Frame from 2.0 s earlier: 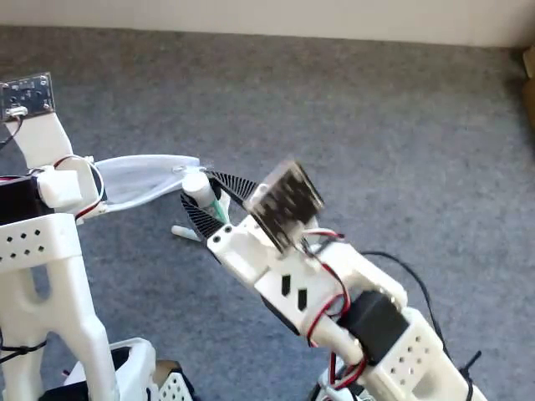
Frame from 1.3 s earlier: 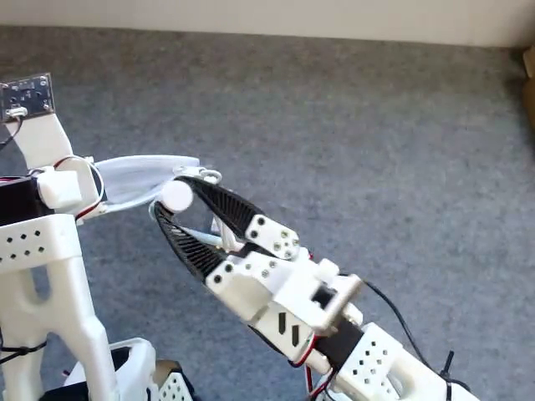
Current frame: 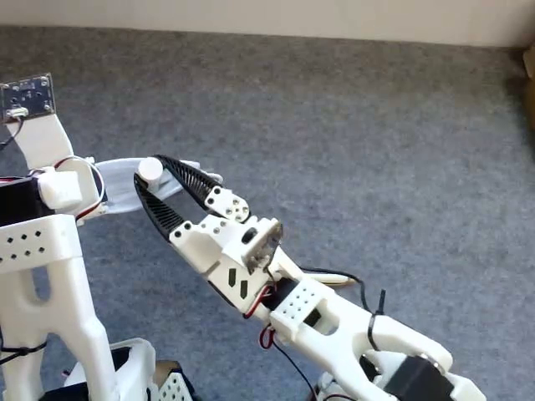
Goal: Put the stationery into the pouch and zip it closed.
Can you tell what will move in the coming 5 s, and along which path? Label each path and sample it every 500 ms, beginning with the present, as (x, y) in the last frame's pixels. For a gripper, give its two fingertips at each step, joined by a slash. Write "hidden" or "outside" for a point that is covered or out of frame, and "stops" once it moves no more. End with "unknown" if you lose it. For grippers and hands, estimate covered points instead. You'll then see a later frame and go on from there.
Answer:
translucent white zip pouch: (144, 183) (144, 183) (144, 182) (144, 181) (144, 181) (138, 181) (129, 180) (122, 179) stops
green and white glue stick: (150, 178) (149, 176) (146, 185) (145, 188) (145, 188) (139, 187) (129, 185) (124, 185) (124, 185) (121, 186) (118, 188)
left gripper: (94, 190)/(99, 189) (94, 190)/(99, 189) (94, 190)/(99, 189) (94, 190)/(99, 189) (94, 190)/(99, 189) (87, 192)/(92, 190) (77, 193)/(82, 191) (72, 194)/(77, 192) stops
right gripper: (136, 175)/(156, 156) (134, 174)/(154, 155) (134, 174)/(156, 151) (160, 166)/(183, 144) (206, 148)/(230, 134) (229, 150)/(255, 145) (228, 176)/(255, 172) (213, 195)/(243, 192) (209, 199)/(237, 198) (208, 201)/(235, 199) (213, 199)/(236, 198)

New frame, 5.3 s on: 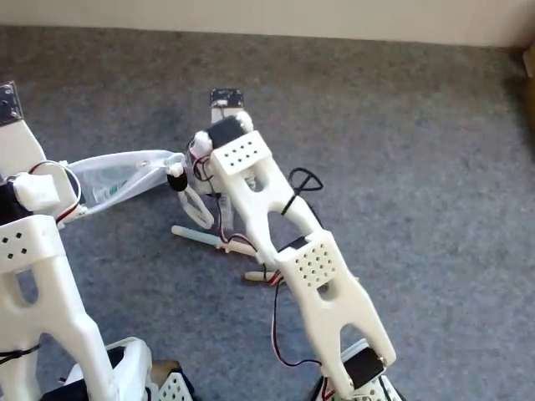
lilac rectangular eraser: (226, 206) (235, 174) hidden hidden hidden hidden (249, 186) (248, 188) (247, 190) (245, 182) (247, 184)
right gripper: (219, 197)/(238, 195) (231, 174)/(252, 173) (232, 167)/(261, 166) (222, 174)/(254, 171) (223, 181)/(253, 177) (235, 189)/(262, 181) (241, 194)/(265, 184) (240, 196)/(260, 187) (238, 197)/(255, 190) (236, 182)/(253, 175) (236, 182)/(255, 175)

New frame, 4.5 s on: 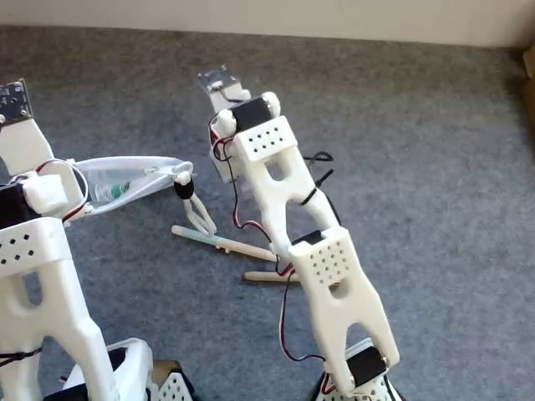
translucent white zip pouch: (130, 181) (130, 181) (130, 181) (130, 181) (130, 181) (132, 182) (139, 183) (150, 185) stops
green and white glue stick: (120, 189) (120, 189) (120, 189) (120, 189) (120, 189) (123, 189) (131, 190) (136, 192) stops
lilac rectangular eraser: (245, 182) (247, 184) (237, 166) (230, 145) (213, 143) (193, 152) (163, 176) (161, 177) (149, 179) (149, 184) (150, 190)
left gripper: (79, 194)/(84, 192) (79, 194)/(84, 192) (79, 194)/(84, 192) (79, 194)/(84, 192) (79, 194)/(84, 192) (81, 193)/(86, 191) (89, 191)/(94, 190) (100, 190)/(105, 188) (105, 189)/(110, 187) stops
right gripper: (236, 182)/(253, 175) (236, 182)/(255, 175) (229, 173)/(249, 165) (219, 151)/(241, 142) (201, 147)/(225, 137) (180, 156)/(205, 145) (148, 181)/(175, 169) (146, 183)/(174, 169) (136, 184)/(160, 171) (141, 183)/(164, 165) (146, 182)/(169, 158)

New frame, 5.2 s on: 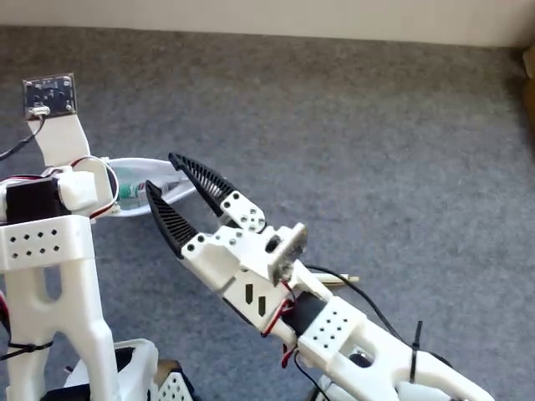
translucent white zip pouch: (154, 185) (149, 183) (144, 180) (137, 178) (135, 177) stops
green and white glue stick: (139, 190) (138, 183) (138, 178) (135, 175) stops
lilac rectangular eraser: (150, 192) (142, 190) (134, 188) (127, 186) (125, 185) stops
left gripper: (106, 190)/(111, 188) (100, 190)/(105, 188) (94, 191)/(99, 189) (88, 191)/(93, 189) stops
right gripper: (148, 182)/(171, 155) (186, 171)/(210, 149) (220, 166)/(246, 148) (237, 188)/(264, 170) (247, 225)/(273, 207) (250, 265)/(275, 246) (249, 283)/(271, 262) (250, 285)/(271, 263) (257, 291)/(277, 267) (264, 297)/(283, 272) (268, 290)/(282, 270)

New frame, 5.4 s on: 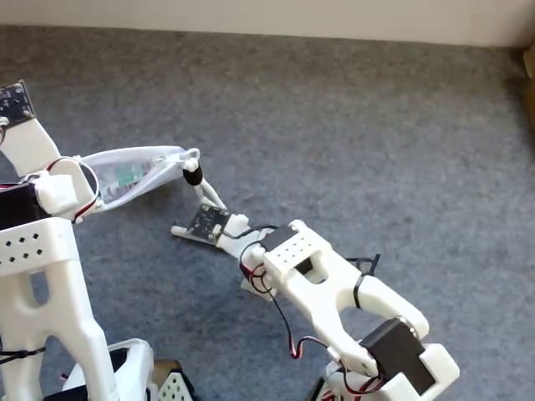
translucent white zip pouch: (132, 175) (132, 176) (132, 177) (132, 177) (134, 177) (137, 177) (143, 178) stops
lilac rectangular eraser: (123, 184) (123, 184) (123, 185) (123, 185) (125, 186) (129, 187) (134, 187) stops
beige pen: hidden (310, 290) (318, 292) hidden hidden (275, 181) (243, 166) (181, 155) (142, 152) (141, 152) (144, 149)
left gripper: (85, 191)/(90, 190) (85, 192)/(90, 190) (85, 192)/(90, 190) (85, 192)/(90, 190) (87, 192)/(92, 190) (92, 190)/(97, 189) (98, 189)/(103, 187) stops
right gripper: (271, 283)/(280, 269) (278, 280)/(285, 269) (286, 270)/(294, 261) (288, 246)/(299, 237) (284, 205)/(299, 198) (263, 174)/(281, 167) (227, 149)/(247, 139) (165, 143)/(184, 129) (118, 139)/(137, 126) (117, 135)/(135, 124) (125, 134)/(142, 124)

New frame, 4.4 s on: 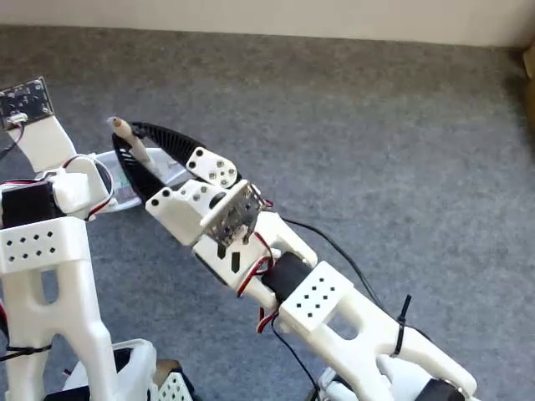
translucent white zip pouch: (144, 178) (145, 177) (145, 179) (145, 179) (145, 179) (145, 179) (145, 179) (139, 177) (135, 176) (121, 172) (118, 171)
green and white glue stick: (138, 175) (138, 175) (138, 175) (138, 175) (138, 175) (138, 175) (138, 175) (135, 173) (132, 171) (119, 170) (116, 170)
lilac rectangular eraser: (135, 188) (135, 188) (135, 188) (135, 188) (135, 188) (135, 188) (135, 188) (130, 187) (126, 185) (112, 184) (109, 184)
beige pen: (140, 153) (145, 149) (139, 151) (136, 154) (144, 163) (150, 178) (146, 179) (140, 177) (136, 175) hidden hidden
blue pen: hidden hidden (138, 195) (135, 194) (133, 190) (133, 184) (133, 184) (129, 183) (125, 183) (109, 183) (105, 183)
left gripper: (99, 189)/(104, 187) (100, 189)/(105, 187) (100, 189)/(105, 187) (100, 189)/(105, 187) (100, 189)/(105, 187) (100, 189)/(105, 187) (100, 189)/(105, 187) (93, 190)/(98, 188) (89, 191)/(94, 189) (74, 193)/(79, 192) (71, 194)/(76, 192)
right gripper: (115, 135)/(133, 124) (126, 133)/(143, 123) (121, 137)/(139, 129) (120, 142)/(137, 134) (128, 149)/(148, 123) (133, 159)/(155, 131) (166, 114)/(198, 89) (198, 126)/(226, 97) (234, 185)/(261, 160) (221, 231)/(246, 208) (221, 253)/(242, 231)

